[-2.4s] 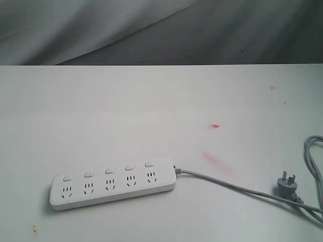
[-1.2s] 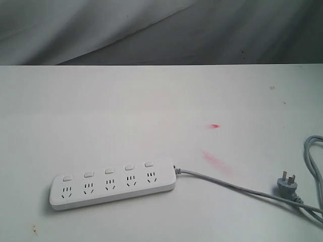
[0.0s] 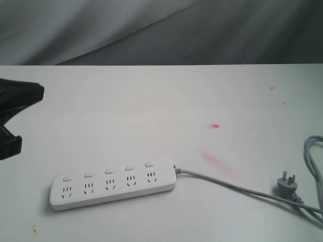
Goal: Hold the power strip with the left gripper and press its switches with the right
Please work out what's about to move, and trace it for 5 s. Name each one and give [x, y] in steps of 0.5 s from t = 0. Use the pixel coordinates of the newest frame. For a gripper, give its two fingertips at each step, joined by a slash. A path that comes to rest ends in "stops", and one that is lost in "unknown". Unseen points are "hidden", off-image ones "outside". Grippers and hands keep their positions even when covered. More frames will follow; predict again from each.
left gripper: [43, 93]/[39, 85] [58, 89]/[55, 82] [48, 85]/[44, 79] [49, 111]/[46, 106] [49, 140]/[47, 130] [43, 166]/[43, 144] [43, 190]/[44, 146] [50, 196]/[52, 146] [55, 198]/[59, 150] [60, 201]/[63, 155] [65, 203]/[67, 159]

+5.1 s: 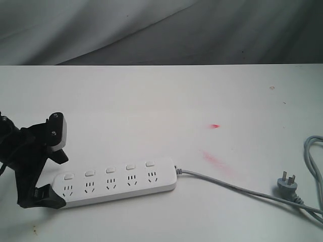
left gripper: [66, 204]/[68, 160] [66, 202]/[69, 167] stops

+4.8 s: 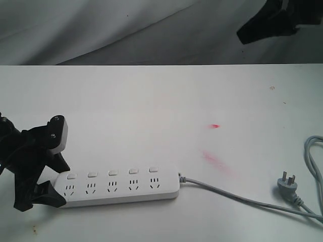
right gripper: [242, 42]/[238, 34] [194, 71]/[188, 62] [162, 105]/[156, 98] [137, 131]/[131, 124] [109, 158]/[104, 153] [91, 170]/[86, 166] [82, 168]/[78, 165] [76, 171]/[71, 167] [68, 167]/[64, 163] [66, 172]/[62, 168] [65, 175]/[60, 171]

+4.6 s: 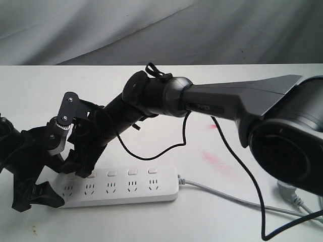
right gripper: [65, 173]/[61, 169] [65, 175]/[60, 172] [65, 176]/[60, 173] [71, 174]/[67, 170] [75, 173]/[71, 169] [70, 176]/[65, 173] [70, 176]/[66, 173] [70, 177]/[65, 174] [69, 177]/[65, 174] [75, 168]/[71, 164] [88, 166]/[83, 163]

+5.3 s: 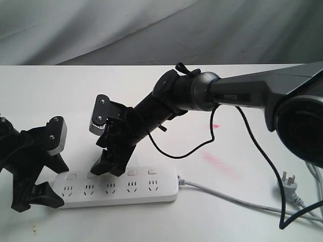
right gripper: [95, 174]/[91, 171] [86, 174]/[81, 171] [87, 174]/[82, 171] [87, 175]/[82, 171] [89, 175]/[83, 172] [89, 176]/[84, 173] [96, 175]/[92, 172] [110, 162]/[104, 159] [111, 169]/[106, 166] [111, 174]/[106, 171] [111, 176]/[106, 173]

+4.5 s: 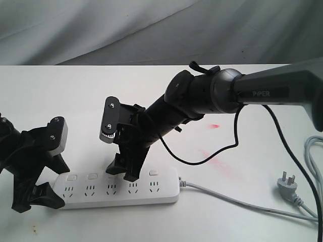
right gripper: [111, 174]/[106, 171] [111, 176]/[106, 173] [110, 176]/[105, 174] [111, 174]/[106, 171] [118, 160]/[113, 157] [126, 160]/[121, 157] [133, 172]/[128, 168] [135, 171]/[130, 168] [134, 172]/[129, 169] stops

